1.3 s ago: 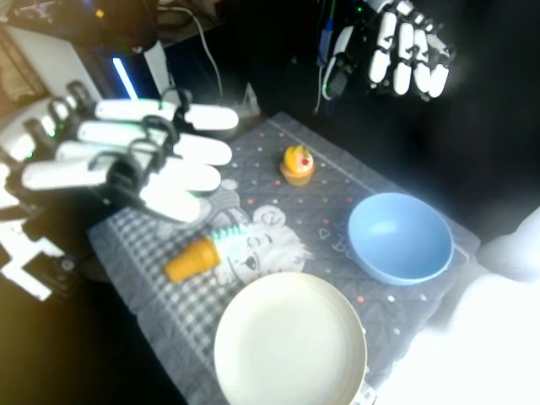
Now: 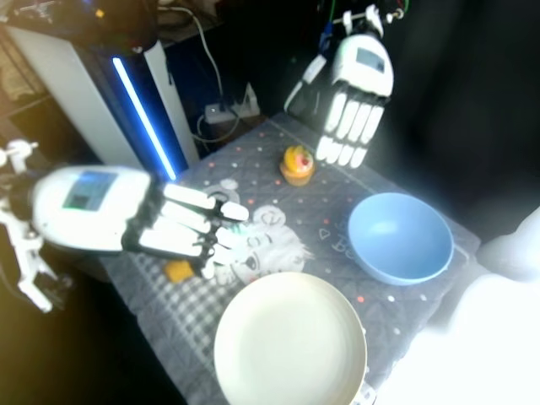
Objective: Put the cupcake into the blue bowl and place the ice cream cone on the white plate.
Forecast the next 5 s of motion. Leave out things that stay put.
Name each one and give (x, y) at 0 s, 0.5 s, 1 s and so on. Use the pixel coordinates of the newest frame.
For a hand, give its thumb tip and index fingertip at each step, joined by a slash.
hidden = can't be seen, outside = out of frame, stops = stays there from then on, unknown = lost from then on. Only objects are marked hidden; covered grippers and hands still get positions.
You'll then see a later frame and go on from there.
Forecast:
left robot hand: (152, 199)/(247, 214) (160, 202)/(251, 224) (164, 204)/(255, 226) (166, 205)/(257, 227) (168, 205)/(259, 227) (174, 201)/(260, 226) (183, 196)/(258, 232) (185, 203)/(256, 240) (188, 210)/(255, 246) (198, 233)/(237, 247) (199, 236)/(230, 244)
right robot hand: (286, 111)/(320, 159) (283, 117)/(310, 171) (275, 120)/(299, 178) (270, 123)/(291, 183) (269, 125)/(290, 186) (267, 128)/(288, 188) (265, 131)/(288, 191) (264, 133)/(286, 193) (263, 135)/(286, 195) (278, 148)/(289, 177) (282, 152)/(291, 172)

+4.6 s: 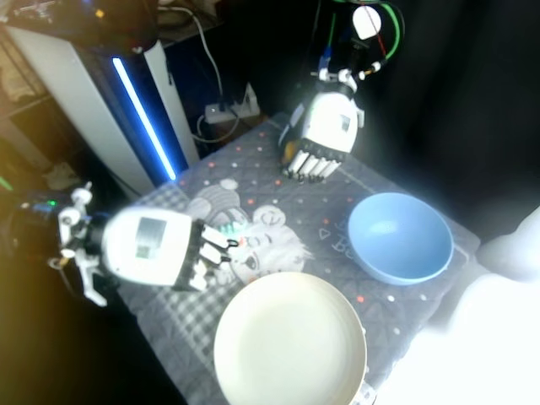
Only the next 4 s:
yellow frosted cupcake: (298, 159) (300, 158) (352, 164) (404, 170) (413, 208) (416, 211) (412, 218) (403, 228) (394, 237)
mint ice cream cone: (203, 248) (202, 246) (235, 274) (268, 302) (292, 316) (288, 319) hidden hidden hidden
left robot hand: (200, 238)/(232, 246) (199, 235)/(229, 243) (228, 260)/(263, 277) (257, 284)/(296, 311) (278, 297)/(321, 331) (276, 301)/(316, 334) (274, 297)/(319, 334) (271, 289)/(327, 332) (269, 280)/(336, 331)
right robot hand: (282, 152)/(289, 173) (283, 152)/(291, 172) (328, 162)/(347, 182) (373, 173)/(404, 193) (379, 208)/(413, 232) (382, 213)/(416, 237) (381, 215)/(420, 245) (375, 214)/(424, 255) (370, 213)/(429, 264)

